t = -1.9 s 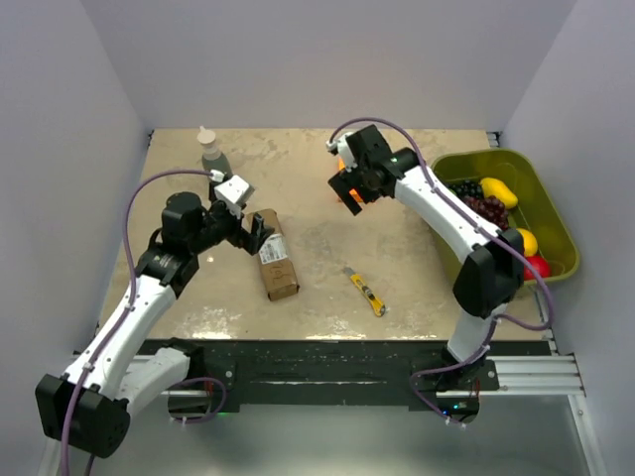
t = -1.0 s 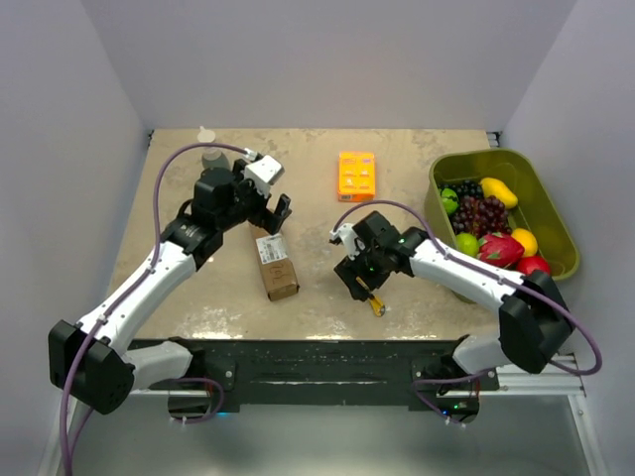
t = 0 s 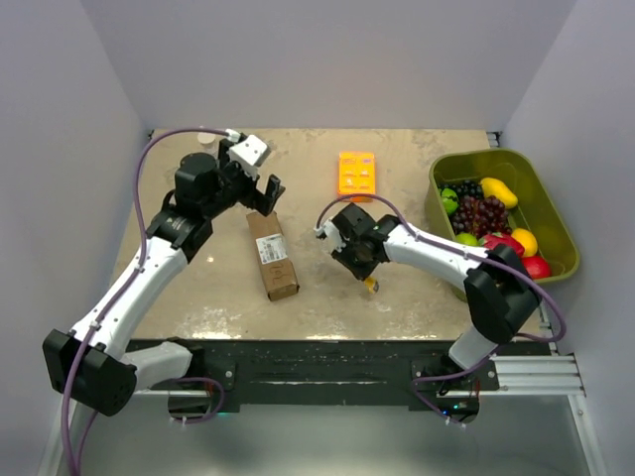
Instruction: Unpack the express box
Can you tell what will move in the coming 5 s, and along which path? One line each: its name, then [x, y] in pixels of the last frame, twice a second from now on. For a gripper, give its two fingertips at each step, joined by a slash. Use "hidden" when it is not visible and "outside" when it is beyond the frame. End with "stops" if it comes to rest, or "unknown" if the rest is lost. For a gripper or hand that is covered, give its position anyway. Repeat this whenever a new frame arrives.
yellow utility knife: [358, 269] hidden hidden [346, 209] [346, 209] [346, 209] [346, 209] [346, 212] [355, 217] hidden hidden
robot's left gripper: [253, 163]/[284, 187] [291, 180]/[308, 209] [305, 186]/[321, 211] [305, 194]/[313, 211] [312, 198]/[317, 210] [318, 195]/[321, 200] [321, 199]/[321, 199] [317, 205]/[317, 205] [293, 210]/[295, 214] [309, 200]/[317, 216] [333, 199]/[335, 204]
robot's right gripper: [359, 275]/[362, 271] [357, 228]/[359, 222] [352, 216]/[355, 210] [352, 219]/[355, 213] [353, 217]/[355, 211] [353, 217]/[355, 211] [354, 217]/[356, 211] [357, 217]/[359, 211] [366, 222]/[368, 216] [359, 221]/[361, 215] [358, 221]/[360, 214]

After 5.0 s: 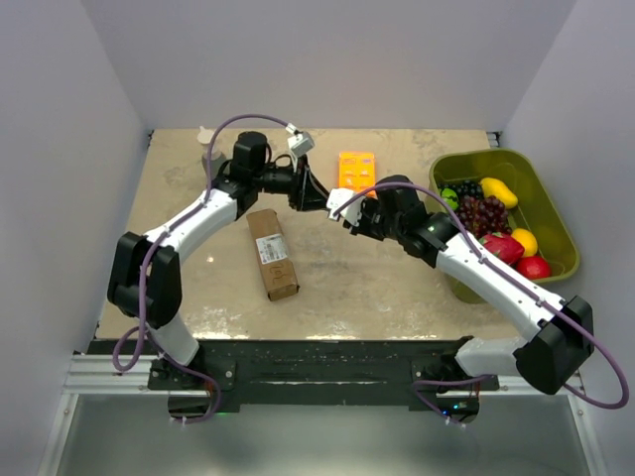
yellow utility knife: hidden hidden hidden hidden hidden hidden [333, 179] [341, 181] [357, 188] [355, 190] [350, 195]
robot's left gripper: [332, 198]/[334, 205] [338, 202]/[338, 204] [338, 204]/[338, 208] [339, 206]/[340, 209] [341, 205]/[341, 206] [328, 185]/[328, 186] [328, 182]/[327, 183] [322, 169]/[324, 180] [338, 189]/[338, 204] [340, 179]/[341, 193] [339, 185]/[339, 198]
robot's right gripper: [358, 221]/[360, 214] [356, 219]/[358, 212] [355, 215]/[357, 208] [355, 213]/[357, 206] [355, 212]/[357, 205] [345, 176]/[361, 152] [342, 199]/[345, 187] [357, 190]/[358, 186] [363, 193]/[364, 190] [360, 197]/[360, 194] [356, 201]/[357, 197]

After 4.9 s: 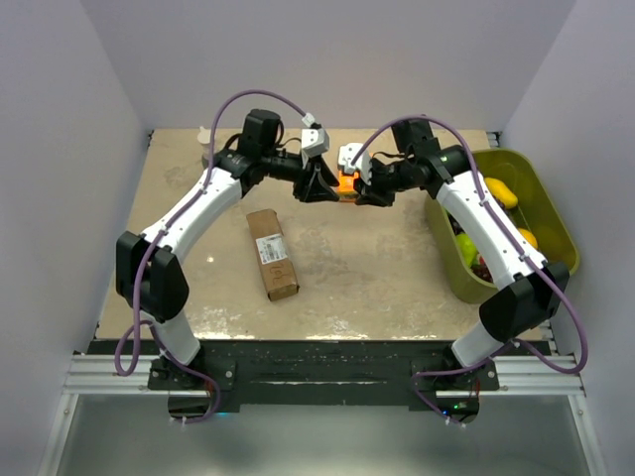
yellow utility knife: [350, 194] [350, 196] [348, 190] [345, 183] [344, 171] [344, 167] [344, 167] [344, 165] [344, 163] [344, 159] [354, 182]
robot's left gripper: [339, 184]/[339, 197] [338, 192]/[338, 200] [342, 198]/[342, 202] [335, 198]/[335, 201] [335, 180]/[335, 182] [341, 179]/[341, 181] [343, 180]/[343, 182] [343, 180]/[343, 182] [341, 177]/[341, 179] [342, 176]/[341, 179] [282, 167]/[305, 185]
robot's right gripper: [356, 200]/[357, 197] [355, 201]/[356, 197] [354, 201]/[354, 197] [358, 181]/[364, 162] [352, 191]/[353, 174] [348, 183]/[349, 170] [341, 176]/[342, 166] [341, 175]/[342, 166] [340, 173]/[341, 166] [339, 170]/[339, 167] [360, 182]/[363, 181]

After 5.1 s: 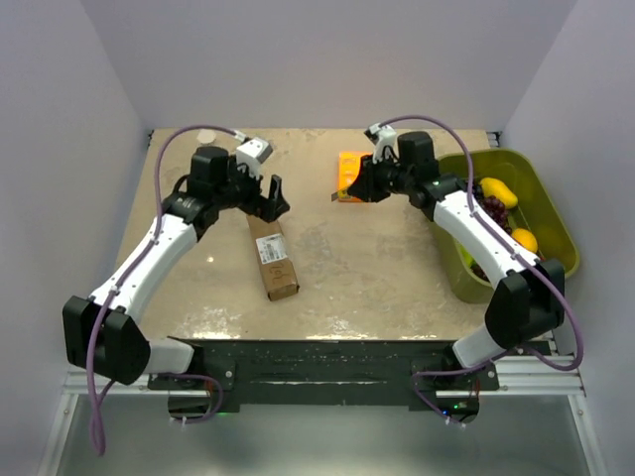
brown cardboard express box: [273, 254] [273, 254] [264, 254] [234, 255] [221, 256] [221, 256] [224, 257] [232, 253] [279, 226] [291, 225] [270, 232]
yellow utility knife: [357, 191] [351, 188] [351, 188] [350, 187] [350, 187] [351, 189] [352, 189] [353, 187] [359, 172] [361, 165] [376, 159]
robot's left gripper: [262, 191]/[289, 206] [242, 237]/[273, 241] [225, 250]/[250, 245] [187, 253]/[211, 248] [184, 213]/[215, 214] [196, 227]/[229, 233] [210, 237]/[242, 239] [216, 244]/[239, 246] [277, 213]/[285, 206] [288, 200]/[297, 195] [257, 204]/[275, 211]
robot's right gripper: [350, 191]/[353, 189] [342, 189]/[346, 188] [343, 190]/[346, 189] [342, 188]/[345, 187] [339, 188]/[343, 186] [342, 191]/[345, 190] [343, 191]/[347, 190] [344, 191]/[347, 189] [350, 172]/[353, 170] [351, 170]/[354, 168] [376, 161]/[380, 160]

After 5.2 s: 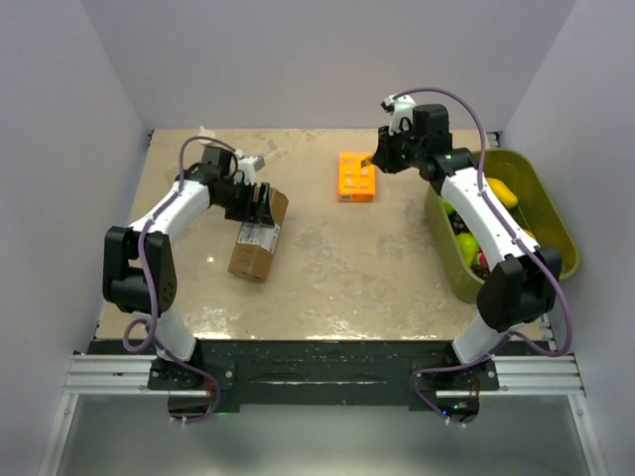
brown cardboard express box: [259, 235] [269, 245] [272, 245] [277, 244] [286, 242] [292, 240] [293, 240] [293, 241] [293, 243] [292, 246] [293, 253]
yellow utility knife: [383, 156] [374, 173] [343, 192] [335, 192] [346, 179] [338, 164] [344, 166] [350, 176] [354, 187] [344, 185] [329, 188]
robot's left gripper: [253, 222]/[273, 224] [256, 212]/[282, 208] [221, 233]/[228, 232] [232, 238]/[252, 239] [276, 261]/[287, 251] [243, 221]/[261, 220] [255, 192]/[279, 202] [282, 202]/[289, 212] [287, 203]/[293, 219] [267, 197]/[282, 209] [277, 219]/[283, 228]
robot's right gripper: [375, 160]/[378, 158] [368, 175]/[371, 174] [325, 201]/[329, 200] [326, 195]/[330, 194] [336, 184]/[339, 184] [332, 167]/[335, 166] [339, 163]/[342, 162] [349, 184]/[352, 183] [348, 189]/[351, 188] [331, 184]/[334, 184] [323, 188]/[326, 189]

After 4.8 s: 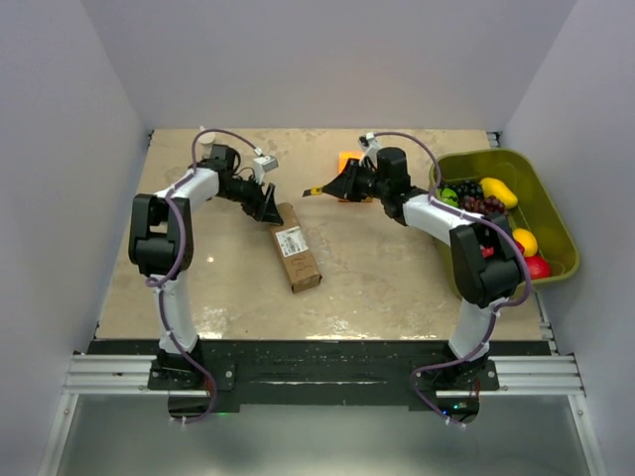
brown cardboard express box: [294, 247] [292, 263] [292, 267] [292, 268] [293, 269] [293, 271] [292, 269] [289, 258] [284, 249] [286, 254] [289, 259]
yellow utility knife: [329, 188] [328, 189] [330, 193] [338, 195] [334, 193] [312, 197] [310, 203] [306, 191] [299, 200] [304, 197] [308, 194]
robot's left gripper: [273, 213]/[283, 222] [280, 226]/[283, 235] [281, 228]/[283, 236] [281, 228]/[283, 234] [272, 231]/[277, 235] [265, 235]/[271, 238] [265, 235]/[271, 237] [256, 221]/[263, 222] [256, 217]/[260, 220] [265, 223]/[268, 226] [266, 223]/[269, 226]
robot's right gripper: [324, 190]/[327, 190] [324, 191]/[326, 191] [326, 194]/[328, 194] [333, 197]/[335, 198] [331, 188]/[334, 189] [304, 201]/[306, 200] [306, 207]/[309, 206] [301, 193]/[304, 192] [292, 202]/[294, 201] [295, 194]/[298, 193] [304, 196]/[307, 196]

